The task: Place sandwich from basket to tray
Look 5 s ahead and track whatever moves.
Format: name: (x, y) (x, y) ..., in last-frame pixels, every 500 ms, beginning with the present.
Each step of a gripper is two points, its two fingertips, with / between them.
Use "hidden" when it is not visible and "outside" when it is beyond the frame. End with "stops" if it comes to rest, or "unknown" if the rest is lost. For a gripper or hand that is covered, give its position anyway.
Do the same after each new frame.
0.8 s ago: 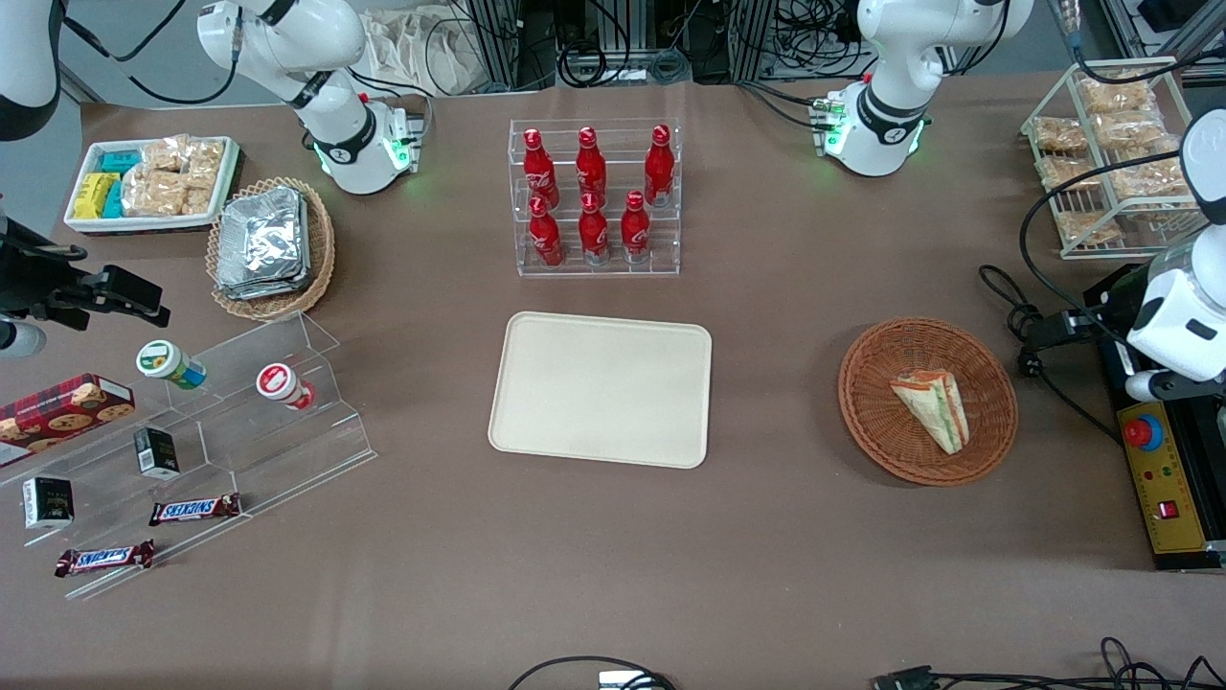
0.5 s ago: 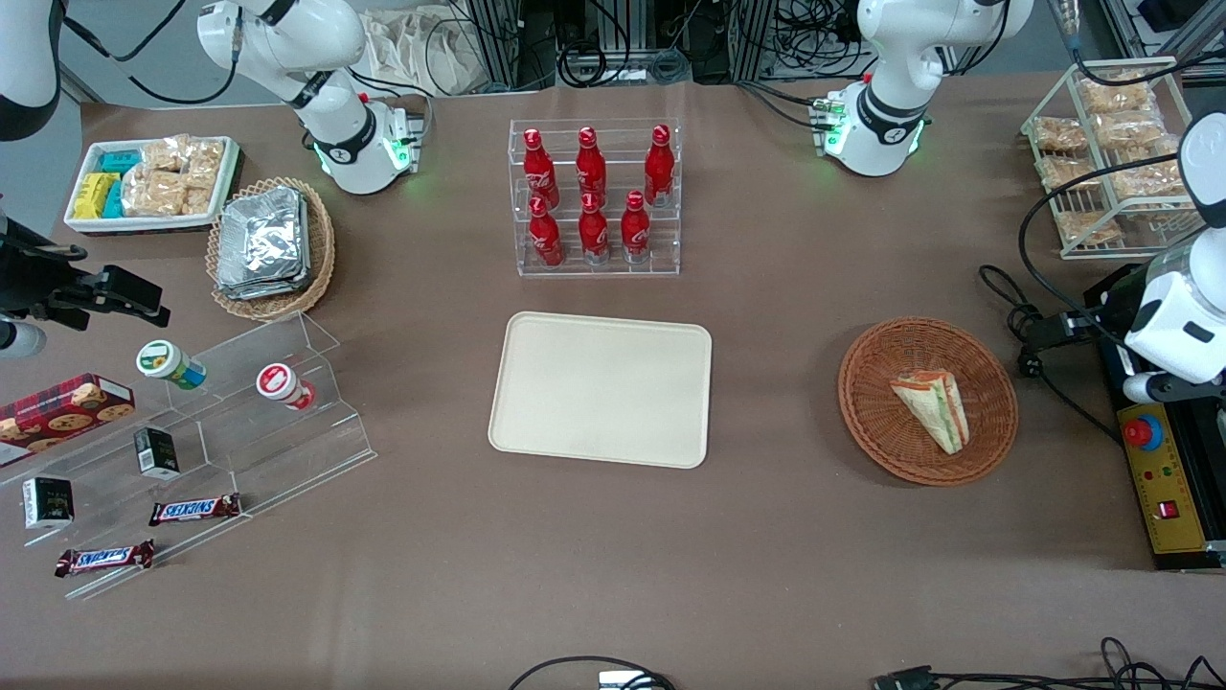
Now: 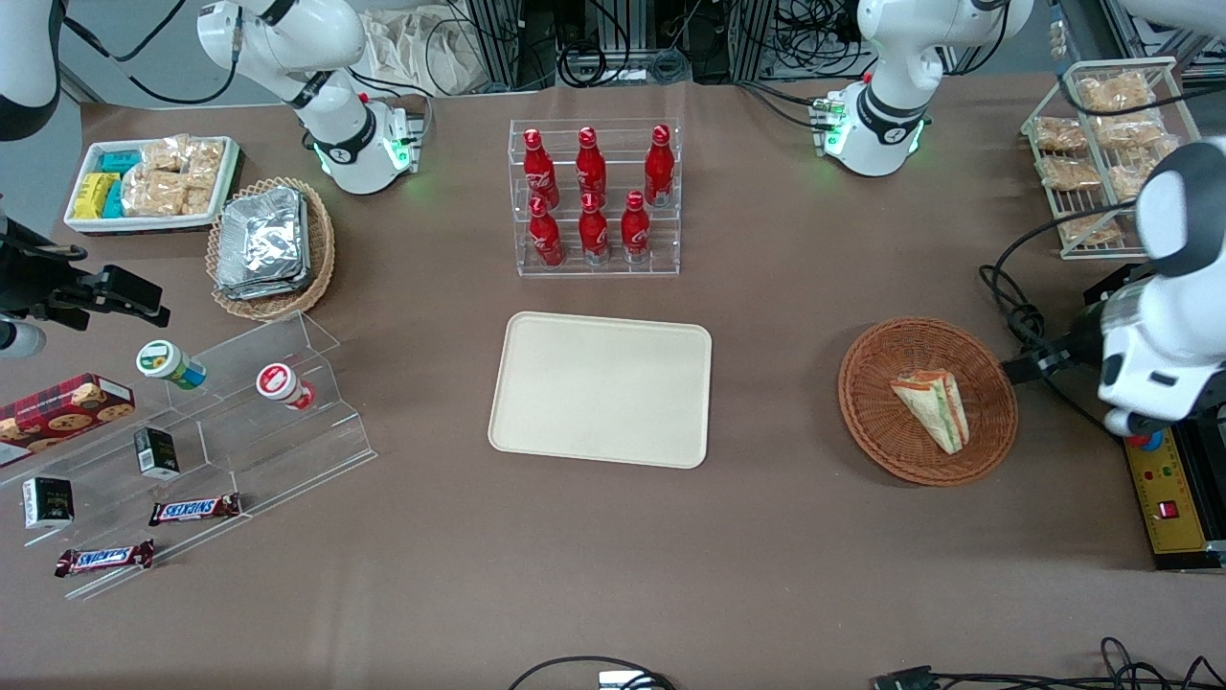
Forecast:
wrapped triangular sandwich: (933, 408) (933, 408) (933, 409) (934, 413) (935, 418) (874, 424) hidden (657, 410) stops
gripper: (1010, 369)/(1071, 340) (953, 406)/(995, 367) (926, 408)/(964, 371) (919, 404)/(953, 371) (928, 404)/(940, 392) (896, 408)/(904, 403) (747, 398)/(756, 395) (656, 380)/(664, 379) (665, 390)/(673, 389) (658, 394)/(685, 393) (689, 386)/(745, 381)

